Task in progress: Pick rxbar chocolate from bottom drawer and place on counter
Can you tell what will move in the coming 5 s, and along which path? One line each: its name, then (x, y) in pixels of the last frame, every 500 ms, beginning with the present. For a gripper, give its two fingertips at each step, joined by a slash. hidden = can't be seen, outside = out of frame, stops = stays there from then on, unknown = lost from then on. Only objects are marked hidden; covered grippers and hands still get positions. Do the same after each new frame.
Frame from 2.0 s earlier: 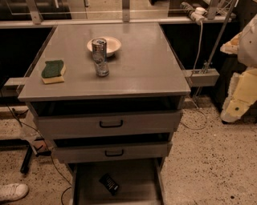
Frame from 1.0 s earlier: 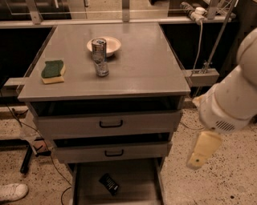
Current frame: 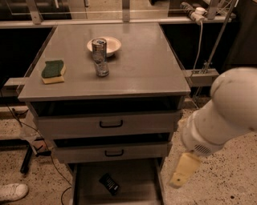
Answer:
robot gripper with yellow fingers: (173, 185)/(180, 123) (147, 195)/(159, 142) (136, 196)/(151, 150) (133, 197)/(149, 156) (129, 199)/(146, 162) (128, 198)/(146, 164) (126, 200)/(144, 170) (122, 203)/(141, 178) (120, 203)/(140, 182) (116, 203)/(137, 182) (112, 203)/(133, 183)

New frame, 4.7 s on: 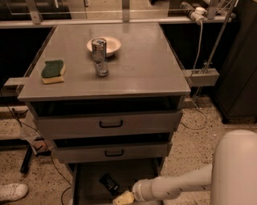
robot gripper with yellow fingers: (115, 203)/(135, 182) (111, 203)/(132, 183) (108, 203)/(129, 185) (100, 203)/(121, 185) (97, 203)/(120, 186) (95, 203)/(118, 185) (94, 201)/(117, 182) (94, 198)/(117, 180) (94, 197)/(117, 179) (96, 195)/(118, 178) (101, 190)/(117, 178)

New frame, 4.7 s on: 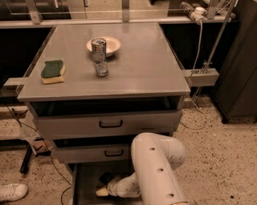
black rxbar chocolate bar: (109, 183) (110, 183) (112, 182) (111, 183) (108, 186) (105, 189) (108, 189) (114, 186) (118, 184) (120, 183) (128, 183)
robot gripper with yellow fingers: (97, 193)/(118, 177) (103, 188)/(117, 178) (107, 185)/(115, 180) (107, 186)/(114, 180) (106, 186)/(112, 182) (107, 187)/(110, 184) (109, 187)/(112, 184) (116, 184)/(119, 182) (120, 182)/(123, 180) (122, 181)/(125, 179) (130, 181)/(133, 178)

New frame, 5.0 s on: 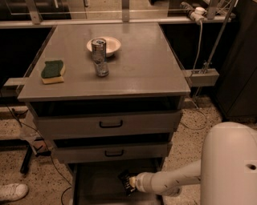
black rxbar chocolate bar: (128, 183) (128, 182) (130, 181) (134, 179) (138, 177) (141, 175) (142, 172) (143, 169) (144, 167) (145, 162) (146, 157)
robot gripper with yellow fingers: (130, 181)/(133, 178) (130, 180)/(133, 178) (133, 179)/(135, 176) (136, 177)/(139, 174) (140, 175)/(143, 172) (143, 172)/(146, 169) (145, 170)/(148, 167) (147, 167)/(149, 164) (148, 165)/(151, 162) (149, 160)/(152, 157) (150, 155)/(153, 152)

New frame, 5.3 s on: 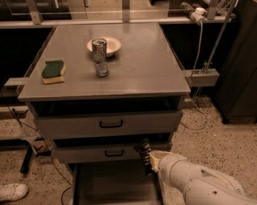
black rxbar chocolate bar: (146, 157) (149, 150) (156, 138) (158, 135) (165, 124) (169, 111) (170, 98) (166, 87) (162, 76) (159, 68) (158, 65)
robot gripper with yellow fingers: (150, 155)/(153, 152) (153, 148)/(156, 145) (161, 135)/(164, 132) (163, 132)/(166, 129) (169, 122)/(173, 118) (174, 110)/(178, 106) (175, 96)/(179, 92) (171, 84)/(175, 81) (167, 74)/(170, 70) (164, 65)/(166, 62) (161, 62)/(164, 58)

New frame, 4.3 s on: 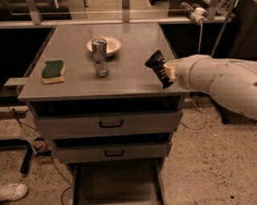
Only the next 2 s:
black rxbar chocolate bar: (160, 69) (158, 66) (157, 62) (155, 60) (155, 60)
robot gripper with yellow fingers: (164, 66)/(167, 63) (162, 63)/(165, 59) (160, 59)/(163, 56) (158, 57)/(162, 53) (158, 57)/(161, 54)

